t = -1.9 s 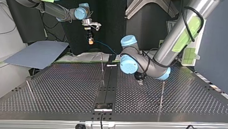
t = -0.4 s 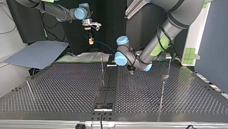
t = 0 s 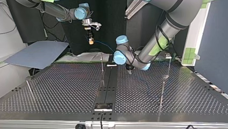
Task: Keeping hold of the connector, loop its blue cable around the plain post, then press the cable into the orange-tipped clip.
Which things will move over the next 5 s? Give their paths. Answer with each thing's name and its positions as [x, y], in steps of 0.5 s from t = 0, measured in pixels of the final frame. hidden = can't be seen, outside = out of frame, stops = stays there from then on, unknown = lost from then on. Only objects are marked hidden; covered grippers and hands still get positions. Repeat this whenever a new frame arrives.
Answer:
blue cable with connector: [143, 78] [142, 77] [142, 77] [141, 76] [141, 76] [141, 76] [141, 76] [141, 75] [142, 74] [142, 73] [141, 73]
robot's left gripper: [132, 72] [128, 66] [126, 62] [122, 57] [119, 52] [116, 51] [116, 51] [117, 53] [119, 52] [117, 50] [116, 50]
robot's right gripper: [92, 42] [92, 42] [92, 42] [93, 42] [93, 42] [94, 43] [94, 43] [93, 43] [91, 43] [89, 45] [86, 47]

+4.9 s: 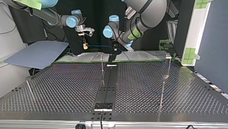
robot's left gripper: [116, 50] [115, 51] [113, 52] [111, 54] [110, 56] [110, 59] [109, 64] [110, 66] [111, 66] [110, 65] [109, 61]
robot's right gripper: [86, 47] [83, 49] [81, 50] [80, 51] [79, 53] [78, 53] [76, 57] [75, 61] stops

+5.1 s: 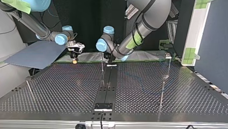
robot's left gripper: [108, 60] [106, 57] [108, 49] [106, 47] [106, 49] [104, 51] [104, 51] [105, 50] stops
robot's right gripper: [76, 61] [76, 61] [77, 61] [77, 61] [77, 61] [77, 61] [78, 61] [78, 60] [79, 58] [81, 55] [82, 55]

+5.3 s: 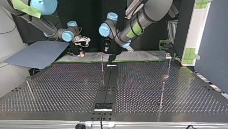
robot's left gripper: [106, 49] [108, 45] [105, 45] [107, 46] [109, 45] [110, 47] [111, 50] [112, 53] [113, 54] [113, 54] [111, 52]
robot's right gripper: [83, 54] [83, 50] [81, 49] [84, 47] [87, 46] [89, 46] [89, 46] [89, 47] [89, 47] [88, 47] [84, 51]

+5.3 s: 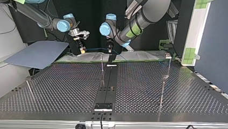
robot's left gripper: [110, 52] [110, 51] [109, 54] [109, 56] [109, 57] [110, 58] [108, 63] [111, 66] [112, 69] [111, 69] [110, 67]
robot's right gripper: [84, 51] [83, 52] [83, 52] [82, 54] [81, 55] [80, 56] [78, 58] [77, 60] [77, 63] stops

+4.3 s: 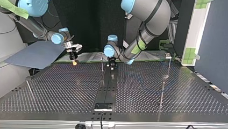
robot's left gripper: [112, 69] [110, 69] [112, 66] [109, 63] [108, 58] [106, 50] stops

